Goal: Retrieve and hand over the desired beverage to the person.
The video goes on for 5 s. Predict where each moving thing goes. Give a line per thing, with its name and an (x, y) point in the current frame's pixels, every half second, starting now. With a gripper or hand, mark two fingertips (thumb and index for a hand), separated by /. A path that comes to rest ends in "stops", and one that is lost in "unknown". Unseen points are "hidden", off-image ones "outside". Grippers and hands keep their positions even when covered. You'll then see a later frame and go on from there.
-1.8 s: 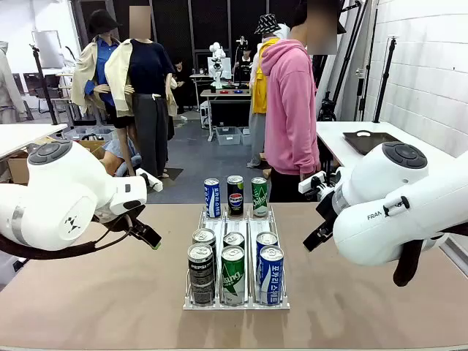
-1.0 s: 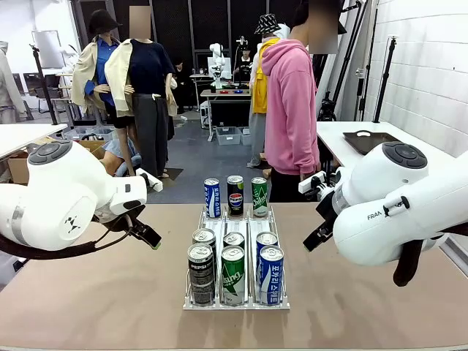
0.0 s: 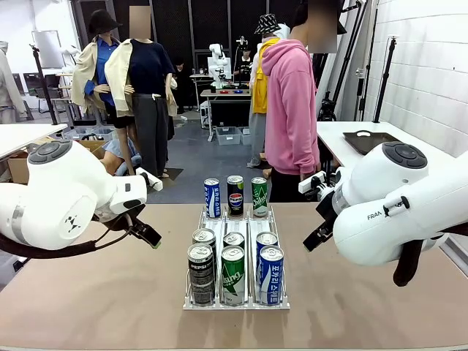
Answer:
dark brown serving tray: (377, 143) (377, 143) (377, 143) (377, 143) (378, 143) (364, 132) (334, 132) (294, 139) (260, 150) (247, 160) (235, 169)
hand on the left: (316, 184)/(312, 189) (316, 184)/(312, 189) (316, 184)/(312, 189) (374, 148)/(373, 158) (386, 138)/(389, 152) (367, 125)/(369, 139) (317, 123)/(317, 140) (263, 127)/(257, 145) (226, 136)/(216, 153) (213, 147)/(201, 162) (203, 155)/(189, 170)
hand on the right: outside outside outside (351, 121)/(356, 127) (359, 122)/(364, 128) (356, 110)/(357, 119) (343, 112)/(345, 122) (318, 119)/(325, 133) (291, 129)/(299, 147) (282, 140)/(290, 158) (273, 150)/(281, 167)
robot's left gripper: (156, 245)/(133, 231) (153, 220)/(130, 209) (129, 183)/(113, 184) (84, 163)/(74, 177) (60, 150)/(60, 171) (45, 155)/(46, 175) stops
robot's right gripper: (331, 231)/(308, 247) (336, 213)/(312, 227) (345, 182)/(324, 183) (381, 165)/(373, 152) (415, 168)/(419, 150) (429, 168)/(436, 149) stops

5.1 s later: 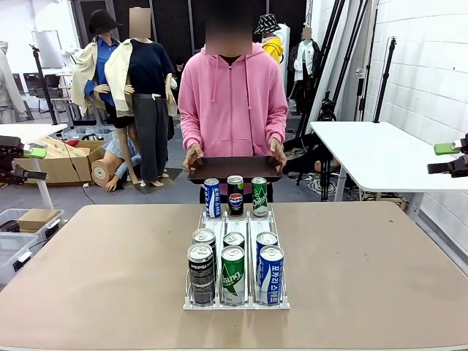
dark brown serving tray: (235, 169) (233, 170) (236, 170) (237, 173) (237, 178) (238, 179) stops
black Pepsi can: (235, 196) (235, 196) (235, 196) (235, 196) (235, 196) (235, 196) (233, 186) (234, 150) (235, 135) (235, 132) (234, 137)
hand on the left: (202, 156)/(188, 170) (200, 156)/(186, 172) (202, 159)/(189, 173) (205, 166)/(194, 175) (231, 177)/(216, 184) (244, 189)/(225, 201) (243, 181)/(224, 192) (226, 146)/(225, 157) (227, 134)/(227, 144) (227, 131)/(227, 141) (227, 135)/(227, 145)
hand on the right: (272, 150)/(280, 167) (271, 151)/(279, 169) (279, 162)/(282, 172) (280, 167)/(284, 174) (281, 174)/(286, 178) (282, 175)/(287, 179) stops

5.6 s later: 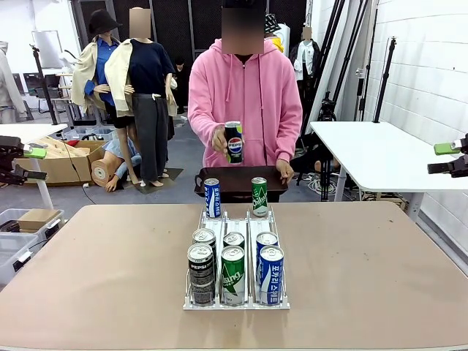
black Pepsi can: (234, 143) (235, 171) (235, 194) stops
hand on the left: (226, 139)/(226, 151) (236, 166)/(226, 178) (244, 188)/(225, 200) (241, 185)/(225, 196) (229, 167)/(218, 176) (210, 170)/(198, 180) (200, 170)/(187, 181) stops
robot's left gripper: (46, 156)/(46, 176) (46, 156)/(46, 176) (46, 156)/(46, 176) (46, 156)/(46, 176) (62, 158)/(62, 178) (99, 161)/(94, 182) (119, 174)/(110, 194) (144, 183)/(131, 201) (145, 183)/(132, 202) (149, 186)/(137, 205) (177, 192)/(161, 209)

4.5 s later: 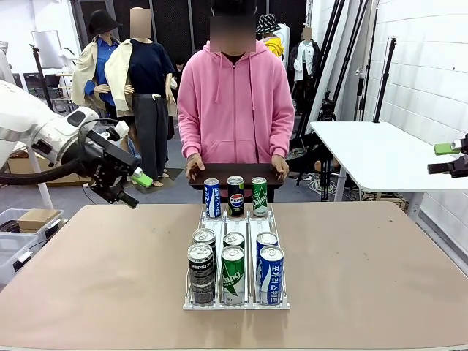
robot's left gripper: (149, 186)/(137, 205) (177, 192)/(161, 209) (208, 202)/(183, 215) (211, 213)/(181, 223) (210, 239)/(176, 243) (214, 247)/(180, 247) (212, 255)/(178, 252) (213, 262)/(179, 257) (212, 261)/(178, 256) (213, 265)/(180, 259) (211, 269)/(187, 264)

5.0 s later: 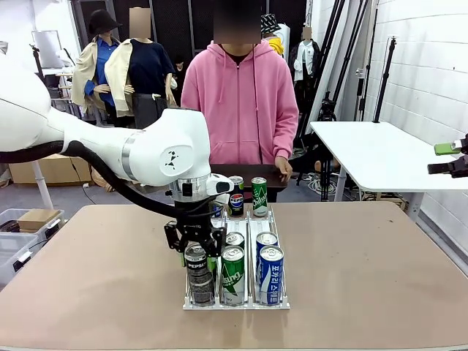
black Pepsi can: (200, 274) (200, 272) (201, 269) (200, 262) (193, 239) (158, 213) (111, 200) (99, 201) stops
black Pepsi can: (205, 257) (205, 257) (205, 258) (205, 260) (203, 271) stops
robot's left gripper: (211, 269)/(187, 264) (210, 269)/(188, 264) (210, 269)/(188, 264) (213, 261)/(190, 255) (210, 239)/(184, 233) (180, 211)/(153, 205) (121, 192)/(93, 188) (111, 194)/(83, 192) stops

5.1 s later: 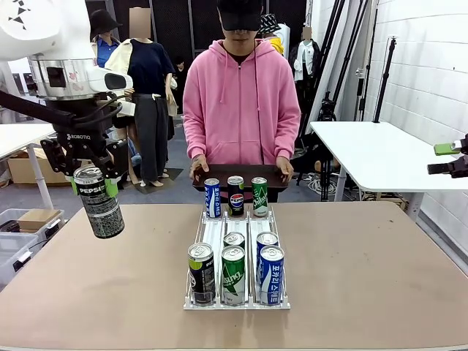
dark brown serving tray: (241, 177) (241, 173) (244, 151) (240, 170) (236, 189) (235, 205) stops
black Pepsi can: (99, 202) (99, 202) (99, 202) (99, 202) (99, 202) (118, 192) (164, 177) (188, 180) (198, 184) stops
hand on the left: (208, 170)/(193, 179) (203, 165)/(193, 175) (200, 142)/(189, 151) (188, 159)/(178, 172) (176, 176)/(166, 193) (171, 192)/(162, 210) (170, 192)/(162, 210) (170, 191)/(163, 211) stops
hand on the right: (284, 173)/(289, 179) (287, 167)/(290, 176) (294, 144)/(298, 156) (299, 159)/(303, 174) (304, 174)/(308, 192) (308, 190)/(311, 209) (307, 188)/(310, 207) stops
robot's left gripper: (112, 196)/(83, 193) (112, 196)/(83, 193) (112, 196)/(83, 193) (112, 196)/(83, 193) (112, 196)/(83, 193) (127, 184)/(99, 183) (174, 169)/(148, 168) (200, 173)/(176, 171) (209, 180)/(187, 178) (211, 180)/(189, 177) (211, 176)/(189, 174)

